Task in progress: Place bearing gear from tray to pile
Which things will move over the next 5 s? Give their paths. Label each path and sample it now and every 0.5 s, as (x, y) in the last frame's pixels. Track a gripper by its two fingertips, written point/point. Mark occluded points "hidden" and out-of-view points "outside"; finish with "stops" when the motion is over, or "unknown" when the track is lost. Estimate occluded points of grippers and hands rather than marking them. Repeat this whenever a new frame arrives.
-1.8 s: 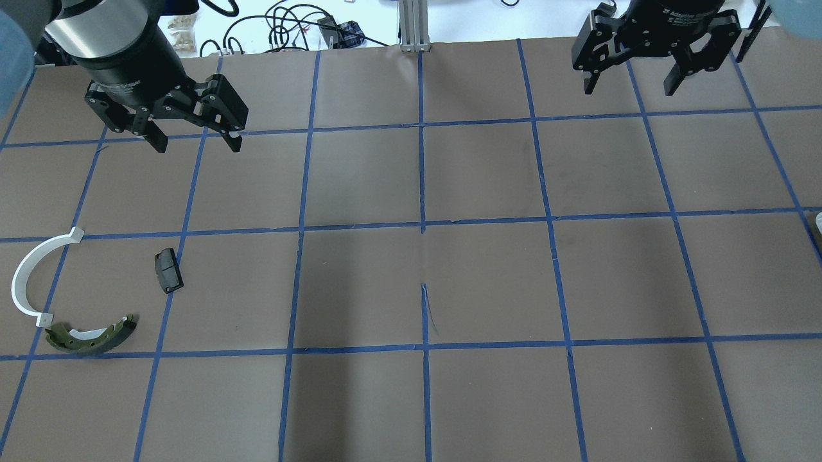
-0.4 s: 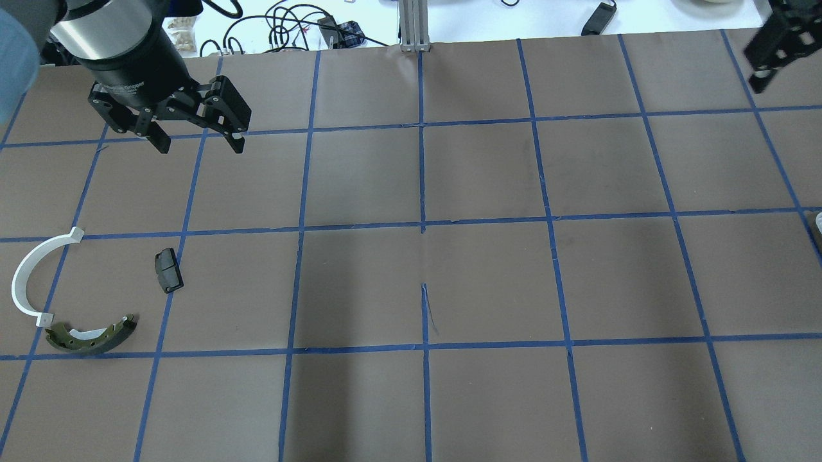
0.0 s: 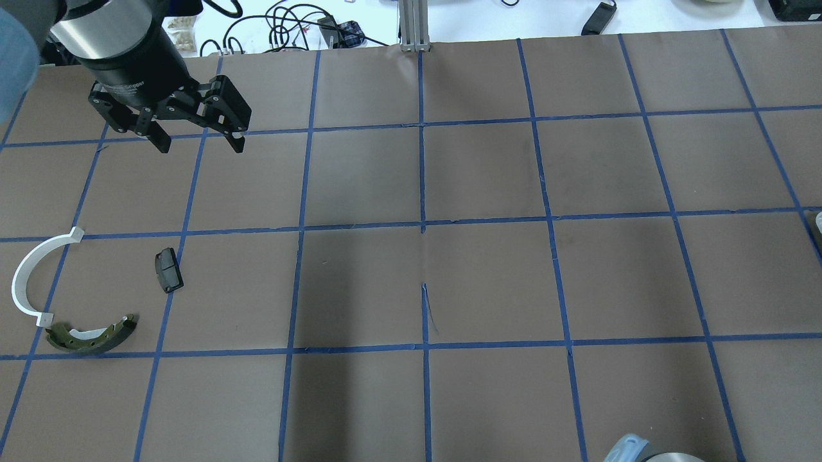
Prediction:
small black bearing gear: hidden hidden hidden hidden hidden hidden hidden hidden hidden (708, 204) (542, 199)
robot's right gripper: outside outside outside outside outside outside outside outside outside (706, 199)/(721, 198) (531, 194)/(545, 196)

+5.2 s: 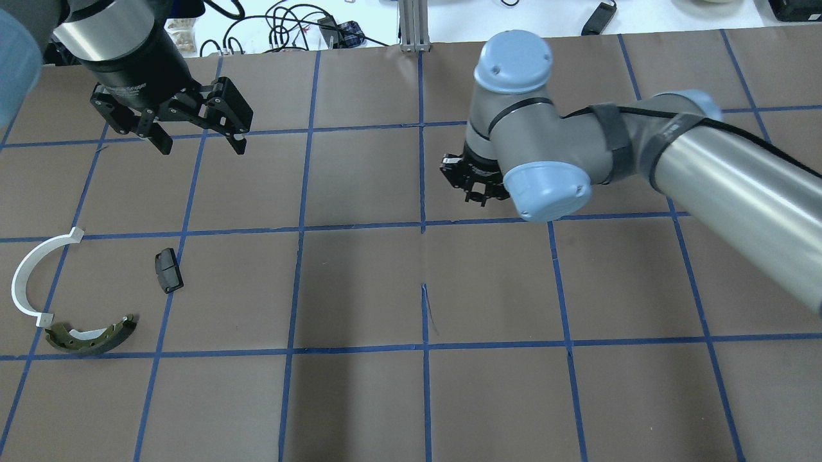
small black bearing gear: (477, 200) (437, 201) (423, 201) (423, 201) (423, 201) (423, 201) (423, 201) (423, 201) (423, 199) (394, 183) (294, 181)
robot's left gripper: (175, 149)/(242, 148) (174, 149)/(241, 149) (175, 151)/(242, 151) (223, 157)/(285, 154) (340, 160)/(391, 150) (390, 181)/(430, 158) (407, 201)/(436, 172) (414, 206)/(437, 182) (424, 198)/(429, 194) (395, 182)/(401, 179) (280, 176)/(287, 175)
robot's right gripper: (476, 196)/(489, 199) (419, 202)/(430, 208) (426, 180)/(463, 197) (581, 145)/(642, 150) (793, 168)/outside outside outside outside outside outside outside

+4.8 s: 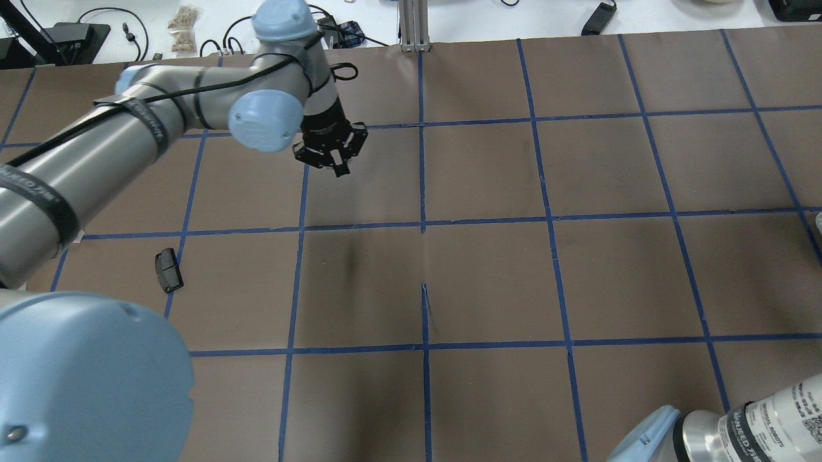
small black bearing gear: (342, 172) (226, 194) (165, 220) (134, 246) (126, 254) stops
small black bearing gear: hidden hidden hidden hidden (785, 207) (712, 216) (601, 215) (482, 212) (402, 209) stops
robot's left gripper: (335, 173)/(341, 170) (219, 193)/(226, 193) (135, 221)/(142, 221) (125, 253)/(132, 253) (108, 243)/(137, 244) (89, 204)/(134, 208) (115, 181)/(162, 185) (178, 174)/(226, 176) (209, 178)/(257, 176) (270, 181)/(318, 175) (352, 199)/(397, 187)
robot's right gripper: outside outside outside outside (800, 206)/(815, 205) (687, 216)/(703, 218) (537, 207)/(551, 212) (422, 202)/(433, 209) (407, 193)/(432, 205) (476, 135)/(531, 150) (564, 136)/(639, 141)

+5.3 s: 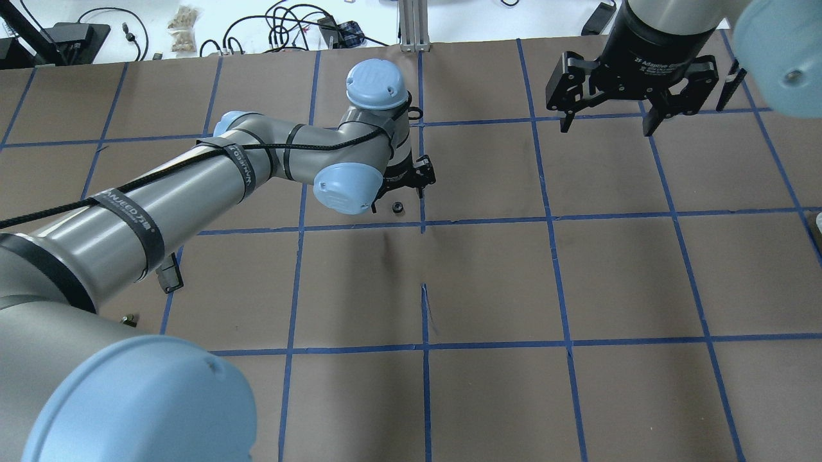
small black bearing gear: (398, 207) (398, 207) (398, 207) (392, 202) (366, 195) (250, 179) (140, 201) (99, 232) (112, 234) (133, 233) (150, 231)
robot's left gripper: (375, 207)/(417, 194) (381, 202)/(421, 189) (382, 206)/(419, 194) (393, 208)/(407, 203) (372, 195)/(383, 192) (250, 174)/(261, 173) (122, 204)/(134, 205) (92, 235)/(102, 236) (113, 239)/(122, 240) (112, 242)/(131, 243) (97, 227)/(132, 230)
robot's right gripper: (567, 126)/(644, 130) (555, 120)/(629, 120) stops

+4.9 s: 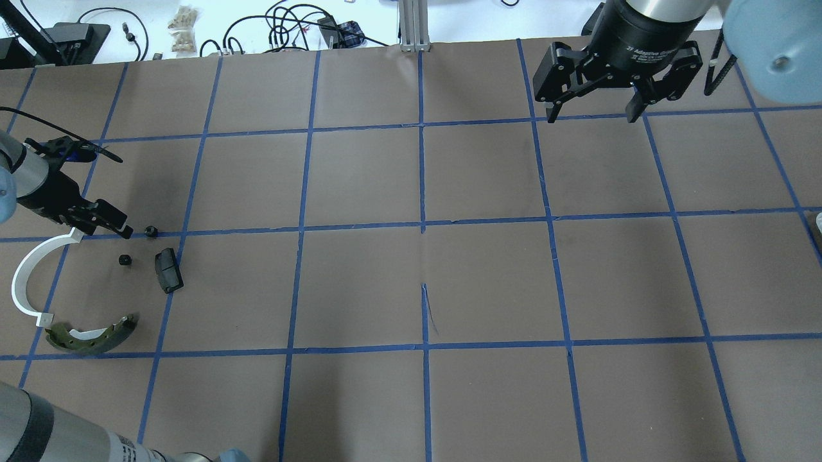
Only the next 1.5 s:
robot's left gripper: (97, 231)/(131, 234) (115, 190)/(157, 195) (164, 148)/(216, 148) (182, 136)/(246, 129)

